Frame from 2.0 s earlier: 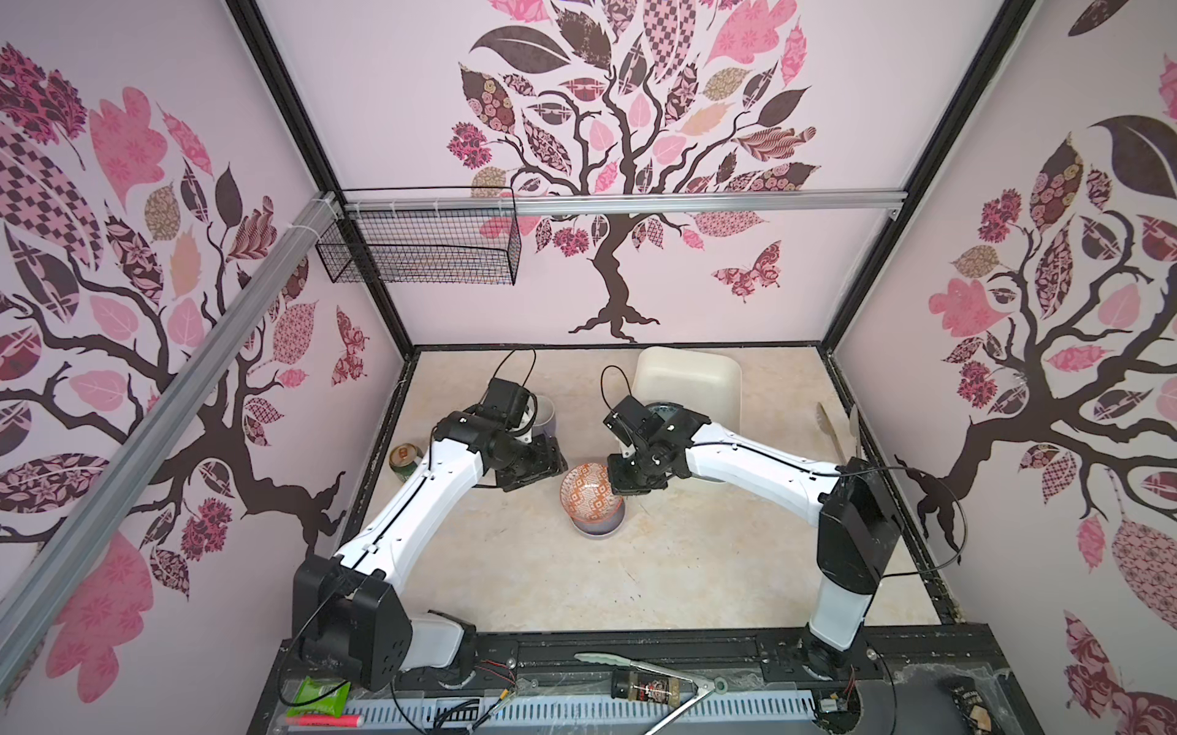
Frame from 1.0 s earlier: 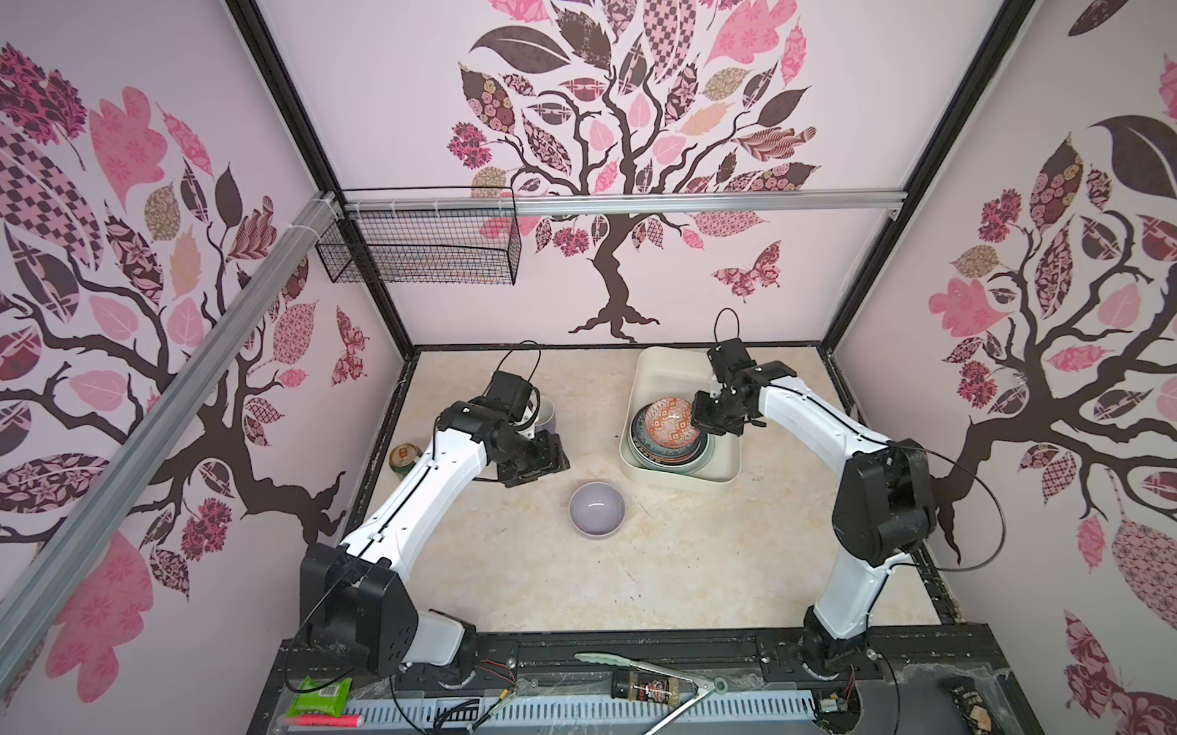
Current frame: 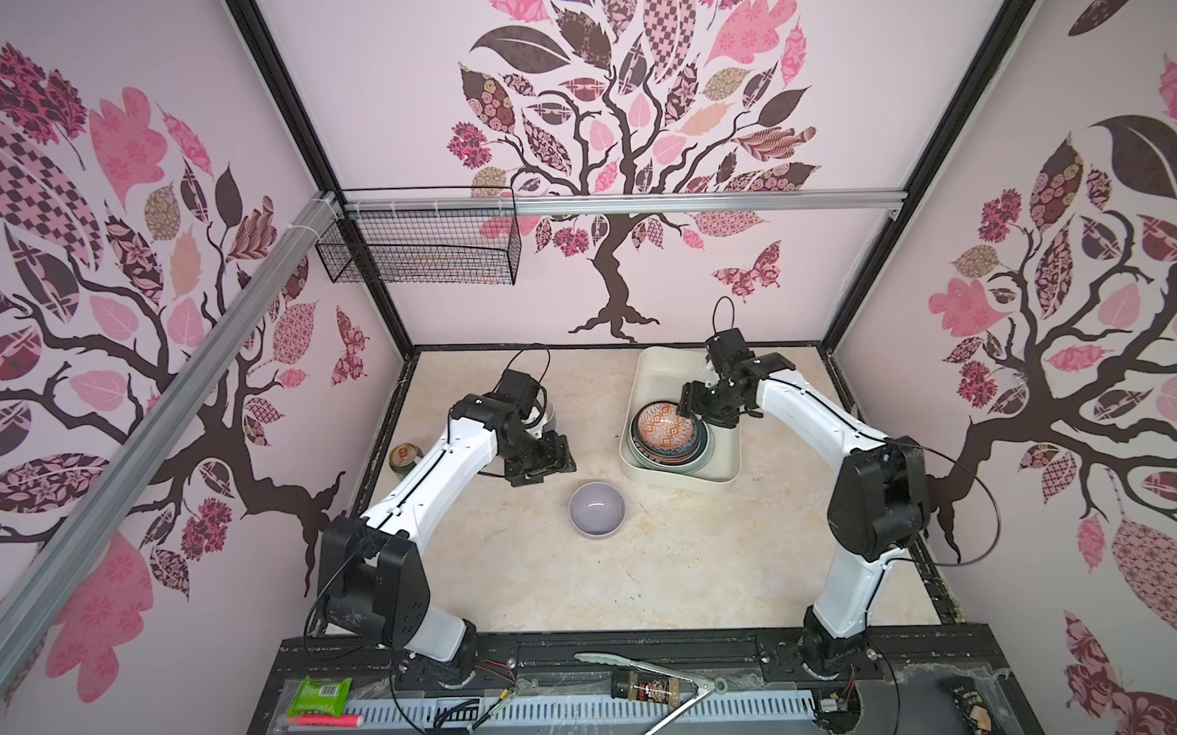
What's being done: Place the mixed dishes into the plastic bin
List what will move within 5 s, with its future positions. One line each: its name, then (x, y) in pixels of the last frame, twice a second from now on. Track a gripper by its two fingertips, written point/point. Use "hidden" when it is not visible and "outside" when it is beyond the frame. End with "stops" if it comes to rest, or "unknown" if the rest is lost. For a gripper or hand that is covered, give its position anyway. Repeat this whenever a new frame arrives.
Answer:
lavender bowl: (596, 509) (596, 509) (596, 509) (598, 507) (606, 495) (610, 476) (627, 433) (644, 412) (657, 415) (664, 420) (669, 425)
robot's left gripper: (543, 479)/(574, 469) (555, 511)/(587, 504) (560, 514)/(589, 507) (568, 520)/(589, 516) (579, 506)/(582, 506) (583, 485)/(585, 485) (598, 443)/(601, 443) (616, 411)/(619, 411) (632, 419)/(634, 419) (634, 423)/(638, 423) (637, 420)/(645, 420)
robot's right gripper: (677, 411)/(706, 419) (686, 460)/(728, 471) (713, 502)/(756, 518) (716, 509)/(760, 525) (704, 501)/(748, 514) (701, 490)/(746, 502) (708, 470)/(752, 483) (712, 469)/(756, 482) (714, 470)/(758, 482) (718, 474)/(764, 485) (722, 476)/(767, 488)

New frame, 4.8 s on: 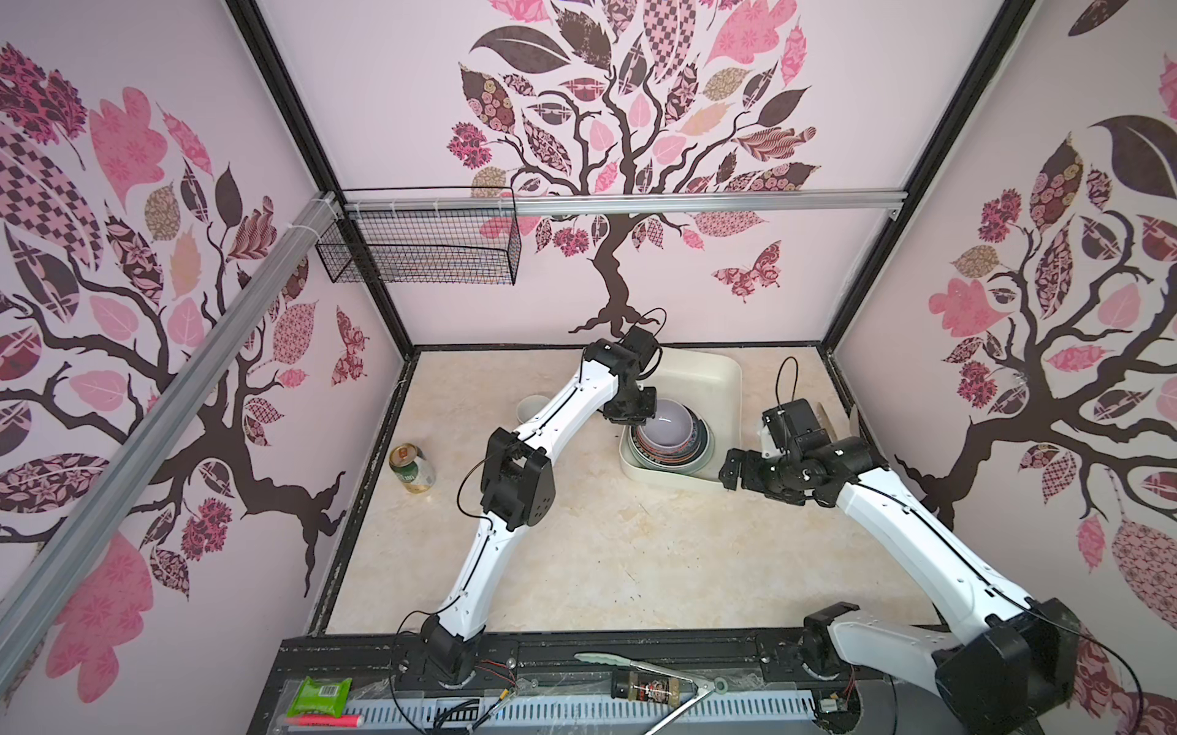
robot's left gripper: (635, 421)/(642, 421) (640, 421)/(648, 420) (640, 424)/(653, 424) (640, 423)/(656, 423) (627, 405)/(656, 402) (582, 444)/(610, 441) (592, 443)/(618, 441) (605, 450)/(630, 448) (611, 452)/(622, 452) (613, 453)/(619, 453) (602, 473)/(606, 472)
robot's right gripper: (720, 475)/(766, 487) (722, 476)/(768, 489) (723, 475)/(769, 488) (723, 476)/(769, 490) (726, 475)/(772, 488) (740, 473)/(769, 484) (737, 469)/(764, 477) (730, 460)/(762, 472) (720, 463)/(747, 474) (719, 469)/(737, 475) (714, 492)/(731, 497)

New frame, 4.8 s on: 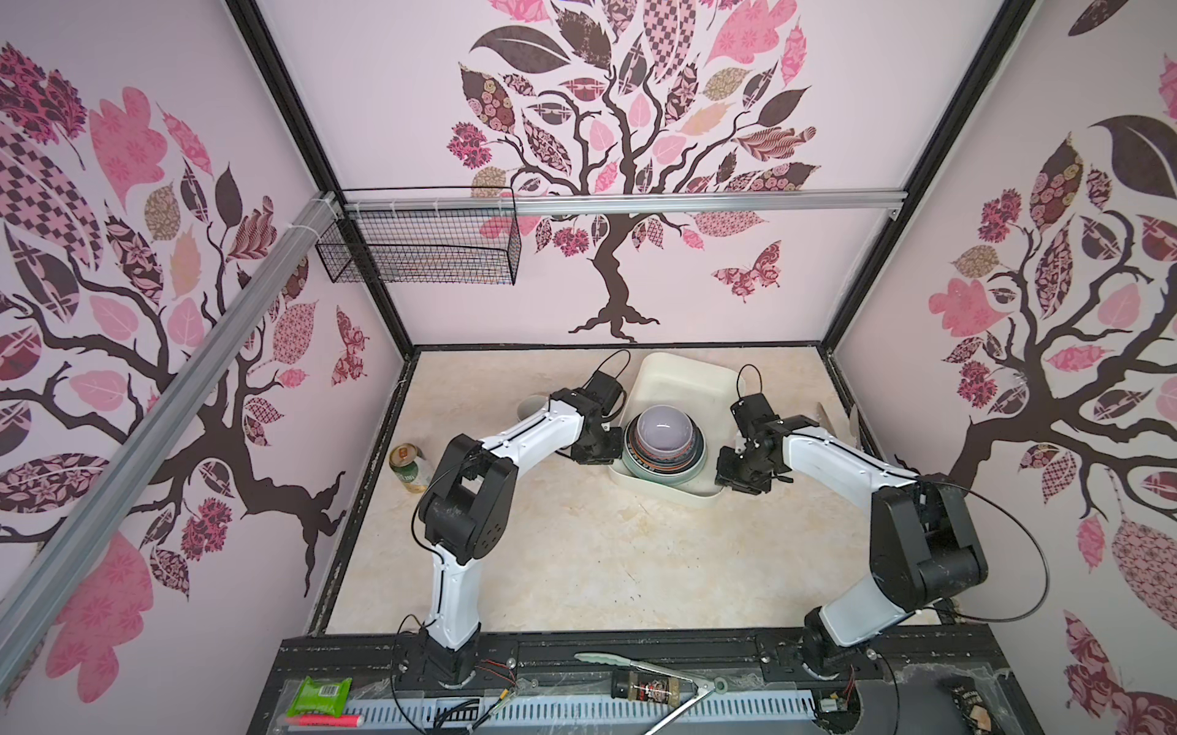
orange patterned bowl: (664, 437) (655, 461) (647, 484) (642, 498) stops
lavender bowl: (664, 432) (655, 455) (647, 478) (642, 492) stops
cream plastic bin: (677, 423) (668, 445) (658, 466) (653, 480) stops
stack of dark and green dishes: (662, 447) (654, 469) (645, 492) (640, 505) stops
lavender mug: (535, 419) (535, 419) (535, 419) (535, 419) (535, 419) (536, 420) (543, 422) (551, 404) (589, 390) (627, 393) (632, 408)
robot's left gripper: (607, 461)/(612, 461) (592, 500)/(597, 500) (586, 534)/(591, 534) (562, 485)/(594, 485) (511, 430)/(538, 421) (512, 422)/(536, 411) (524, 427)/(532, 423) (529, 418)/(532, 417) (565, 377)/(568, 376) (618, 403)/(621, 403) (619, 419)/(622, 419)
robot's right gripper: (715, 481)/(732, 487) (714, 506)/(732, 512) (702, 511)/(722, 517) (699, 482)/(746, 491) (700, 473)/(747, 480) (700, 475)/(747, 482) (703, 473)/(749, 479) (703, 482)/(749, 489) (714, 491)/(760, 500) (735, 506)/(783, 520) (741, 510)/(791, 524)

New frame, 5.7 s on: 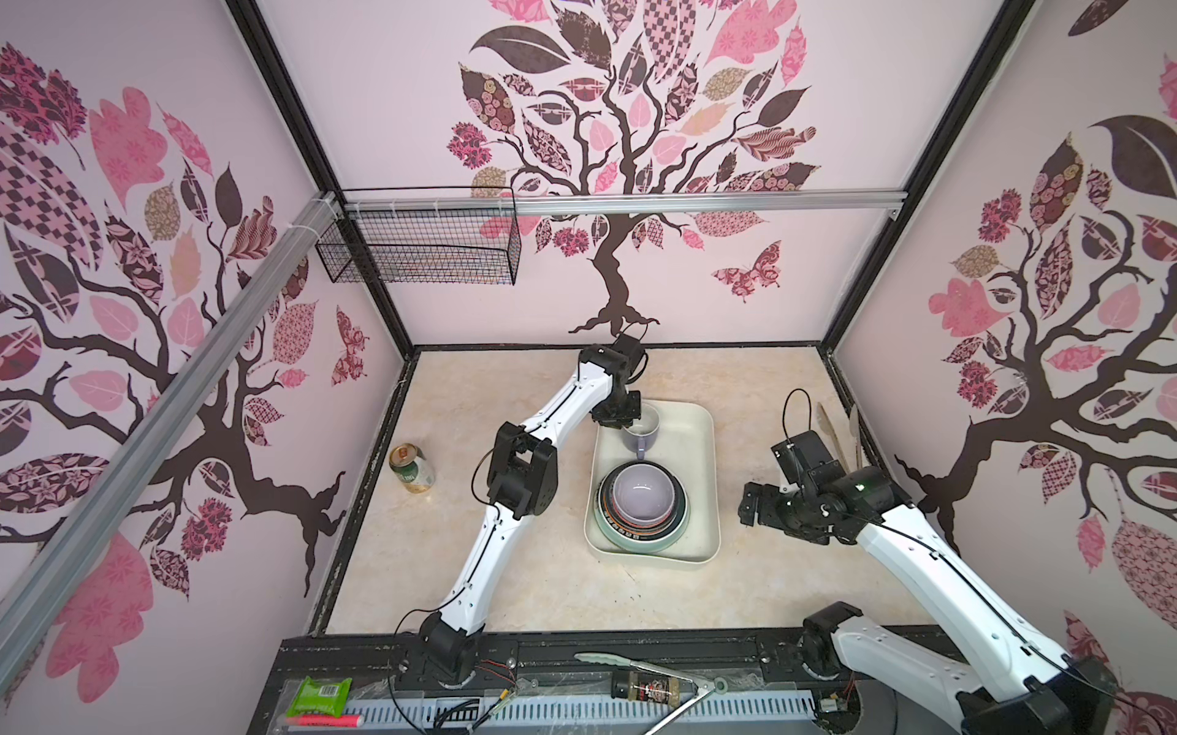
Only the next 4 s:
robot's left gripper: (617, 424)/(625, 424) (623, 419)/(630, 419) (611, 416)/(649, 413) (555, 388)/(598, 381) (446, 440)/(491, 428) (433, 435)/(477, 423) (450, 447)/(493, 440) stops
robot's right gripper: (740, 511)/(790, 525) (743, 513)/(793, 528) (742, 510)/(792, 525) (744, 489)/(795, 501) (755, 443)/(805, 456) (763, 436)/(811, 444) (759, 443)/(805, 451) (751, 439)/(795, 444) (751, 438)/(794, 442)

